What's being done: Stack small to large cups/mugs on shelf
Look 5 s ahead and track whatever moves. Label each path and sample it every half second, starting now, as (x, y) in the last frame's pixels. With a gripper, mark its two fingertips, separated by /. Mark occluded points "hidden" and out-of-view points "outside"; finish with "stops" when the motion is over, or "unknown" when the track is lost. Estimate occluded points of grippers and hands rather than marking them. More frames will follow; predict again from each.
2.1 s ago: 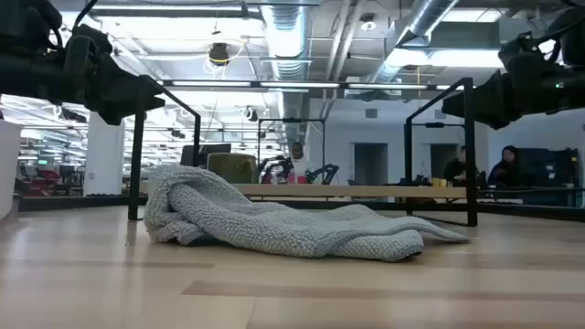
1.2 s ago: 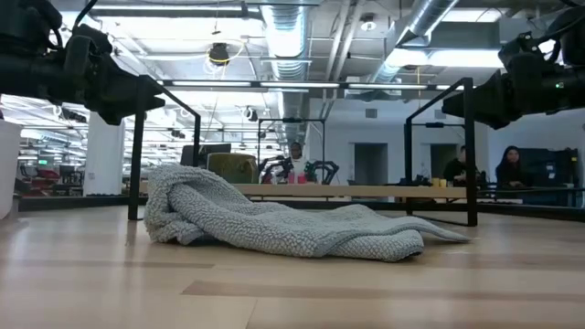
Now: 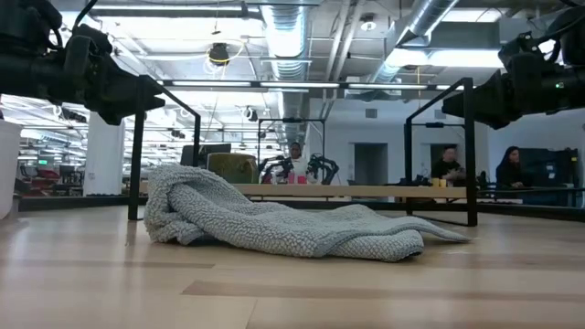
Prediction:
robot's right gripper: (443, 105)/(442, 111) (443, 105)/(442, 111) (443, 105)/(442, 111) (443, 105)/(442, 111) (443, 105)/(442, 111) (443, 105)/(442, 111) (443, 74)/(442, 84) (459, 12)/(458, 22) outside outside outside

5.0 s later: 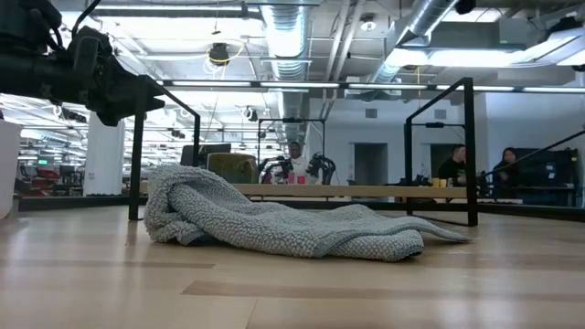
robot's right gripper: outside outside outside (278, 20)/(284, 27) (258, 68)/(267, 77) (238, 90)/(250, 101) (243, 129)/(258, 136) (237, 145)/(252, 152) (240, 161)/(257, 168) (236, 160)/(252, 167) (245, 164)/(261, 170)

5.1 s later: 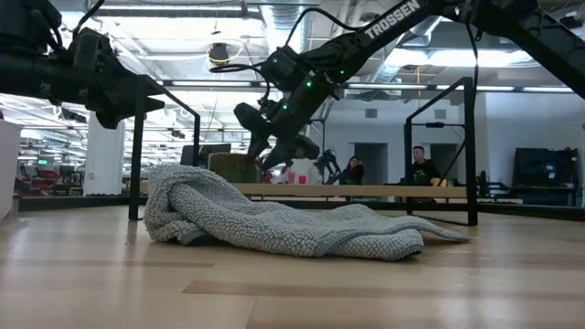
green and teal glazed ceramic mug: (234, 179) (233, 179) (232, 179) (231, 179) (231, 176) (231, 172) (233, 165) (246, 146) (268, 131) (268, 129) (252, 133)
robot's left gripper: (164, 105)/(165, 94) (164, 105)/(165, 94) (164, 105)/(165, 94) (164, 105)/(165, 94) (164, 105)/(165, 94) (164, 105)/(165, 94) (164, 105)/(165, 94) (165, 106)/(165, 95) (165, 113)/(166, 102) (166, 119)/(167, 107) (166, 120)/(167, 108)
robot's right gripper: (243, 162)/(258, 169) (243, 162)/(252, 167) (245, 163)/(250, 166) (242, 164)/(248, 166) (242, 154)/(247, 156) (241, 144)/(246, 146) (244, 144)/(249, 146) (255, 116)/(260, 119) (287, 84)/(292, 87) (272, 84)/(277, 87) (256, 94)/(262, 98)

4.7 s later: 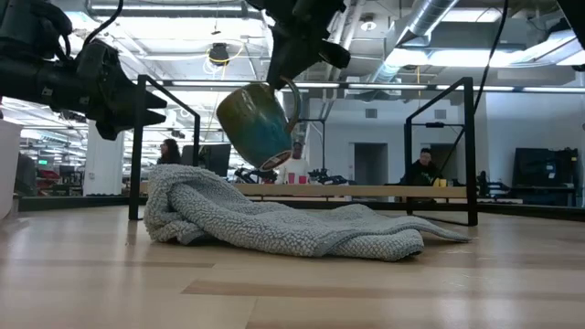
green and teal glazed ceramic mug: (258, 125) (248, 139) (268, 142) (293, 148) (312, 147) (315, 142) (306, 139) (300, 139) (307, 138) (316, 129) (297, 115)
robot's right gripper: (269, 82)/(275, 85) (258, 100)/(265, 104) (276, 107)/(284, 111) (296, 136)/(304, 138) (306, 120)/(314, 123) (304, 105)/(312, 109) (290, 96)/(298, 100) (285, 108)/(293, 113) (290, 103)/(297, 108) (301, 93)/(307, 97) (277, 74)/(282, 79)

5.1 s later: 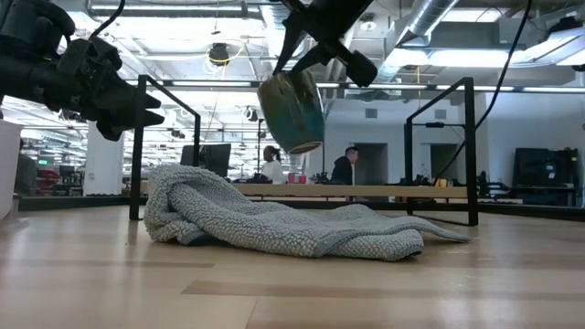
green and teal glazed ceramic mug: (292, 111) (303, 109) (300, 108) (295, 107) (292, 122) (304, 129) (317, 137) (327, 143) stops
robot's right gripper: (275, 72)/(280, 77) (279, 78)/(282, 82) (277, 77)/(280, 80) (273, 74)/(276, 77) (270, 85)/(273, 89) (284, 82)/(286, 86) (299, 89)/(301, 93) (308, 106)/(309, 110) (304, 106)/(308, 115) (302, 99)/(310, 120) (292, 39)/(296, 61)

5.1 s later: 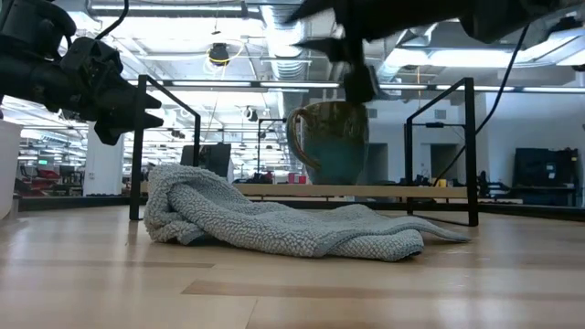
robot's right gripper: (283, 24)/(286, 46) outside/(233, 11) (228, 24)/(234, 38) (255, 20)/(256, 22) (281, 32)/(281, 32) (277, 71)/(277, 72) (289, 103)/(289, 103) (319, 114)/(319, 114) (306, 83)/(306, 83) (331, 101)/(331, 101) (342, 100)/(342, 100)

